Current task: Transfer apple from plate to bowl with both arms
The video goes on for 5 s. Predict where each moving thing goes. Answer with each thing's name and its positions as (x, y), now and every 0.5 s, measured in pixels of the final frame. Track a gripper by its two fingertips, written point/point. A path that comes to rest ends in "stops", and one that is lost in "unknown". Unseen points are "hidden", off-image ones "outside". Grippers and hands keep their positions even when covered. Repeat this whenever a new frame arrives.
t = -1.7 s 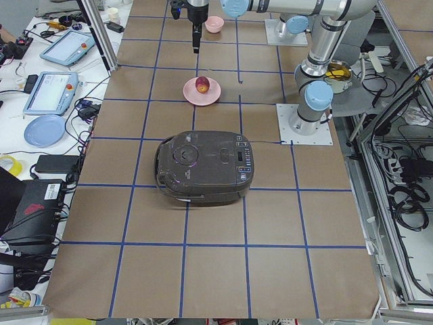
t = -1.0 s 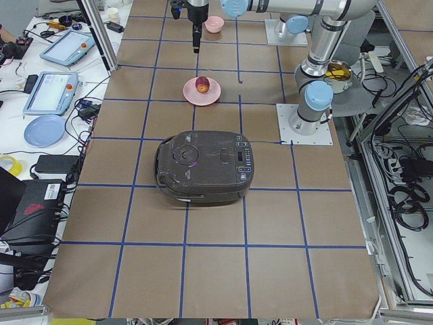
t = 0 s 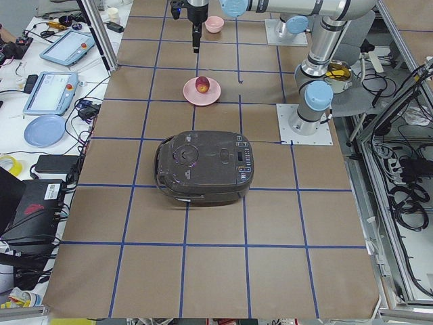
robot's left gripper: (196, 54)/(197, 41) (197, 54)/(198, 40) (197, 54)/(198, 40) (196, 54)/(197, 41) (196, 56)/(197, 42) (192, 72)/(192, 59) (195, 80)/(195, 68) (199, 88)/(199, 76) (201, 91)/(200, 80) (203, 94)/(202, 83) (204, 93)/(203, 84)
robot's right gripper: outside outside outside outside outside outside outside (210, 16)/(212, 9) (214, 27)/(215, 20) (216, 27)/(216, 25) (216, 23)/(216, 22)

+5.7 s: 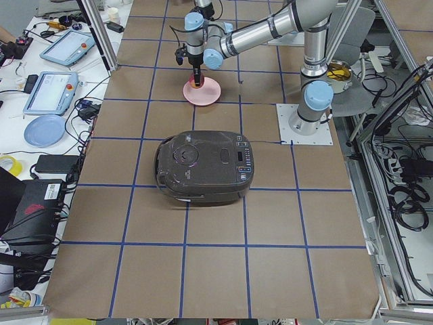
red apple: (196, 81) (194, 76) (196, 69) (199, 62) (204, 53) (210, 47) (213, 49) (214, 52) stops
robot's left gripper: (198, 87)/(197, 78) (195, 83)/(194, 74) (196, 79)/(195, 70) (199, 74)/(198, 65) (204, 61)/(203, 53) (212, 54)/(211, 46) (215, 55)/(214, 47) (216, 56)/(214, 48) (216, 58)/(215, 50) (217, 57)/(216, 47) (206, 55)/(207, 44)
robot's right gripper: (217, 42)/(217, 41) (218, 52)/(218, 51) (219, 54)/(219, 52) (213, 43)/(213, 36) (210, 22)/(211, 14) (214, 8)/outside (214, 6)/outside (212, 1)/outside stops

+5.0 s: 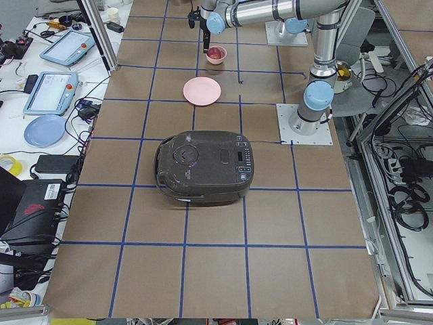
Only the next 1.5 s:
robot's left gripper: (206, 55)/(206, 44) (199, 59)/(200, 47) (199, 52)/(199, 39) (195, 49)/(196, 36)

